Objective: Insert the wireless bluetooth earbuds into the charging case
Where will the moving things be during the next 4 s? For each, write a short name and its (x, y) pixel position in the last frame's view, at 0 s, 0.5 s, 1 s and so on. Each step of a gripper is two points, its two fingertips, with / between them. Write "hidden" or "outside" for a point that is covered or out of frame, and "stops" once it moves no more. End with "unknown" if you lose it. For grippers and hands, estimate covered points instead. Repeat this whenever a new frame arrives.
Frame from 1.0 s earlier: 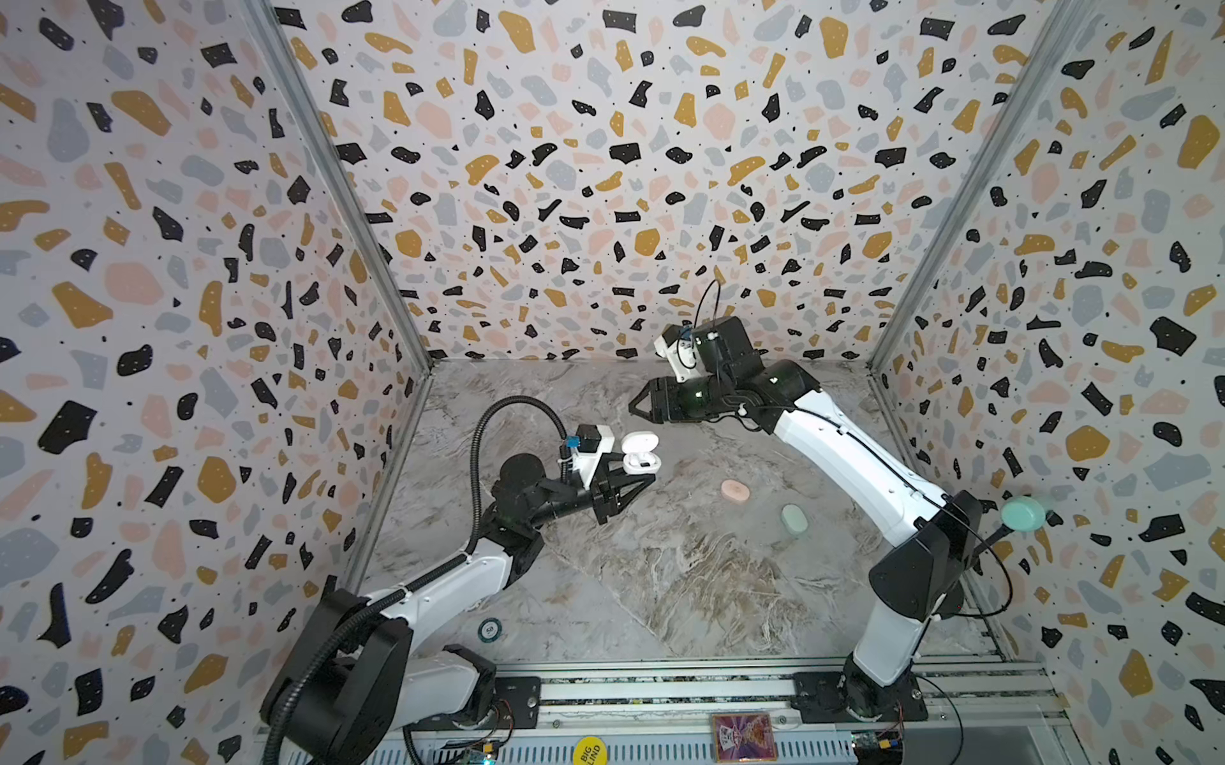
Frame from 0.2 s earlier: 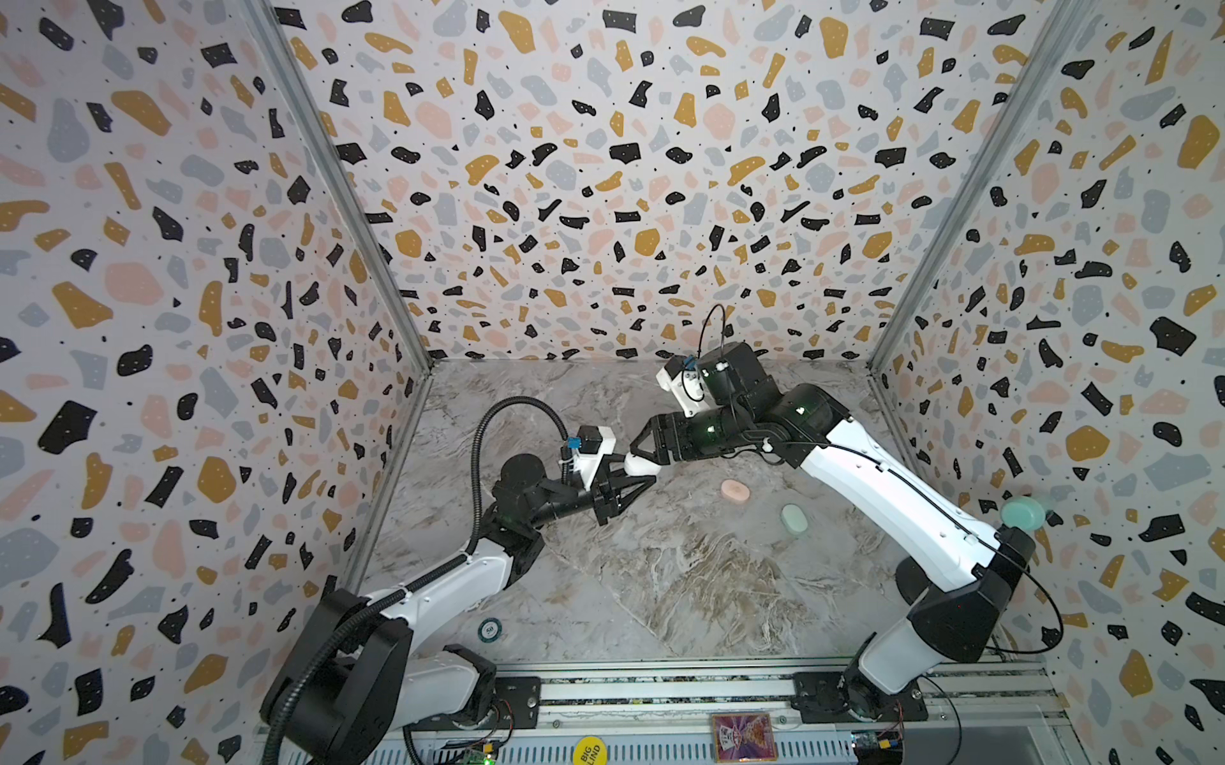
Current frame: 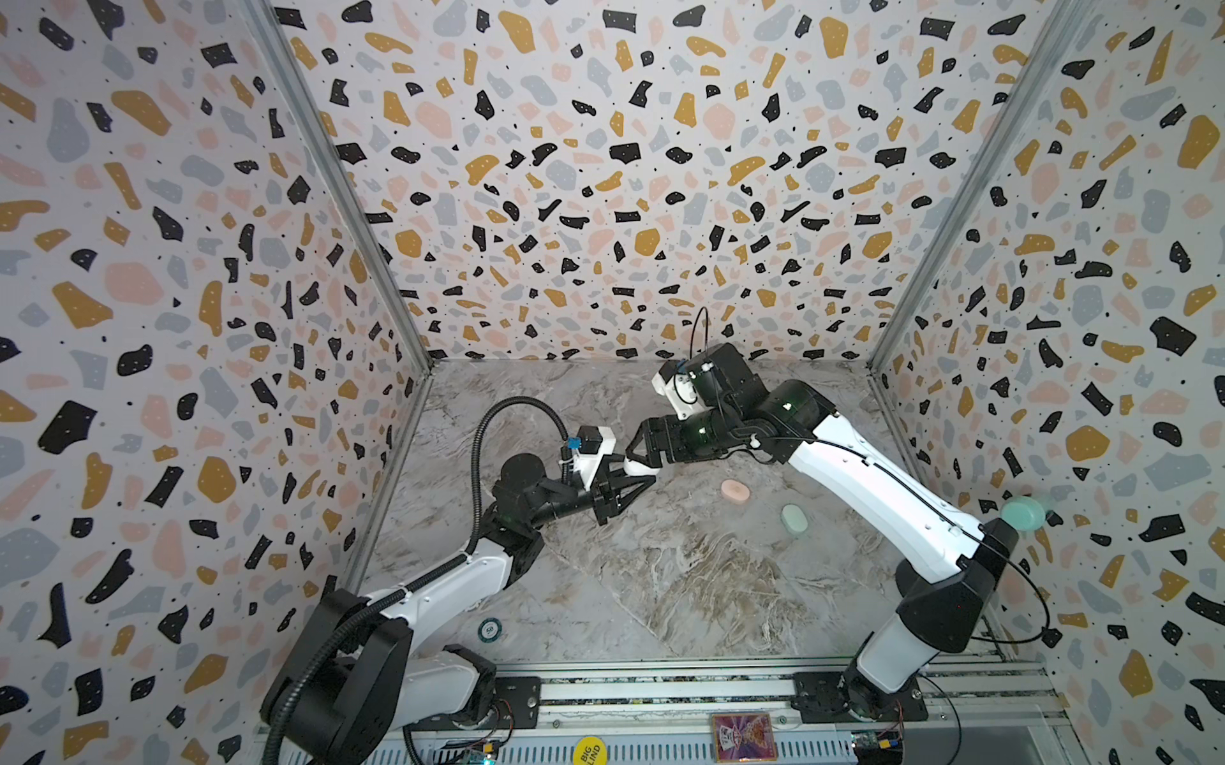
white charging case: (641, 461) (641, 463) hidden (676, 482) hidden hidden (683, 524) stops
robot's left gripper: (645, 462)/(654, 478) (645, 463)/(654, 480) (642, 460)/(656, 485) (611, 456)/(645, 485) (577, 459)/(619, 478) (541, 452)/(588, 461) (497, 461)/(547, 464) (475, 472)/(525, 471) (468, 474)/(519, 471)
robot's right gripper: (626, 454)/(665, 450) (621, 464)/(655, 459) (623, 466)/(651, 463) (662, 483)/(689, 482) (671, 523)/(697, 520) (665, 517)/(707, 511) (733, 472)/(778, 467) (772, 472)/(817, 467) (785, 472)/(831, 467)

